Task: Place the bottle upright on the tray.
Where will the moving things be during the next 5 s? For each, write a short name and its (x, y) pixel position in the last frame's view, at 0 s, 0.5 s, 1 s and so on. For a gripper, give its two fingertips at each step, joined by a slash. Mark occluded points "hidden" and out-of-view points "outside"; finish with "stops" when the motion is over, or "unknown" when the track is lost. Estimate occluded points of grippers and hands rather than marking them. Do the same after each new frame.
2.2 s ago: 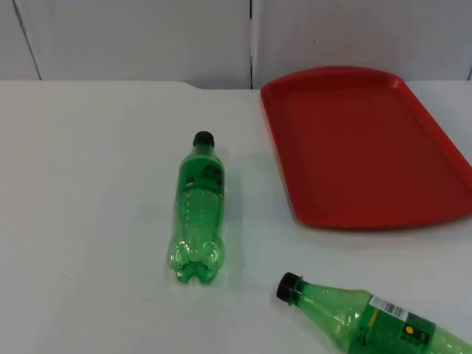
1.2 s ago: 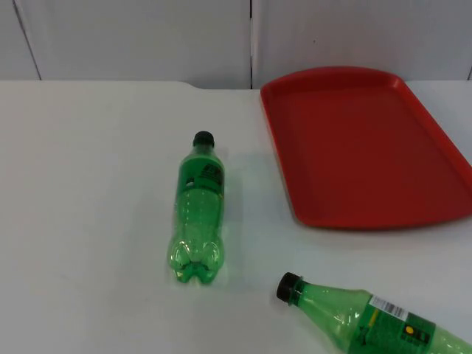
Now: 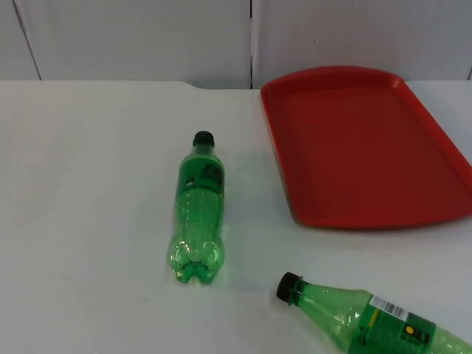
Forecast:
green plastic bottle: (199, 209) (199, 209) (199, 209) (199, 209) (199, 209) (199, 209) (199, 209) (199, 209) (199, 209) (197, 209) (196, 194)
robot's left gripper: outside (23, 26)/(100, 27) (111, 83)/(178, 87) (147, 93)/(214, 87) (157, 130)/(223, 120) (179, 167)/(241, 160) (168, 181)/(229, 179) (172, 195)/(231, 190) (174, 193)/(234, 188) (186, 195)/(219, 192) (186, 191)/(219, 188)

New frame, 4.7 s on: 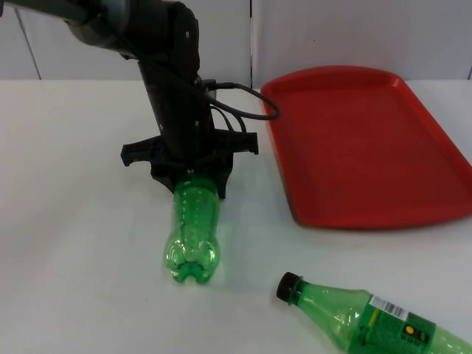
green plastic bottle: (196, 209) (195, 184) (181, 53) (165, 11) hidden (168, 1) (176, 2) (228, 9) (273, 18) (308, 26) (327, 42)
robot's left gripper: (186, 195)/(218, 193) (188, 159)/(221, 156) (173, 20)/(212, 15) outside outside outside outside outside outside outside (328, 9)/(355, 19)

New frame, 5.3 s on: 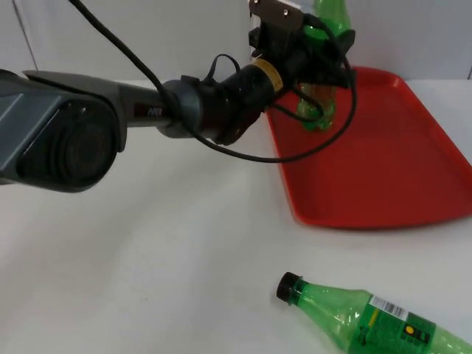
robot's left gripper: (324, 26)/(350, 36) (323, 27)/(353, 39) (323, 23)/(357, 37) (331, 29)/(377, 54) (324, 36)/(369, 60) (310, 27)/(354, 51) (295, 30)/(339, 52) (255, 59)/(299, 79) (209, 0)/(262, 20) outside outside

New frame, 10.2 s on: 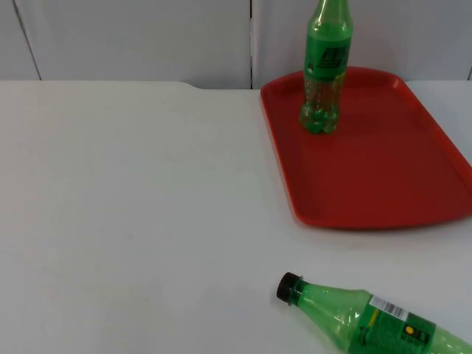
robot's right gripper: outside outside outside outside outside outside outside/(446, 279) (363, 349)/(391, 279) outside/(367, 293) outside/(381, 324) outside/(368, 335)

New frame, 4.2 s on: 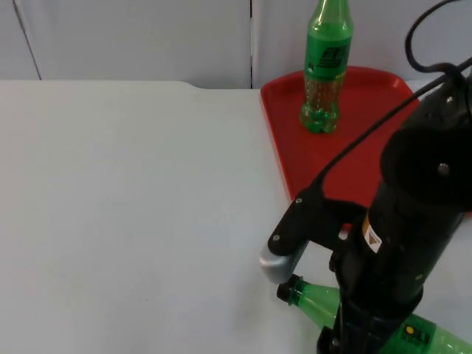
green plastic bottle: (391, 330) (388, 334) (378, 319) (358, 275) (361, 219) (401, 145) (441, 71) (464, 32) (448, 41) (425, 51) (419, 63)
robot's right gripper: outside/(364, 298) outside/(376, 324) outside/(371, 336) outside/(370, 322) (244, 115)/(272, 87) outside outside outside outside (400, 19)/(433, 14) (412, 36)/(445, 31)

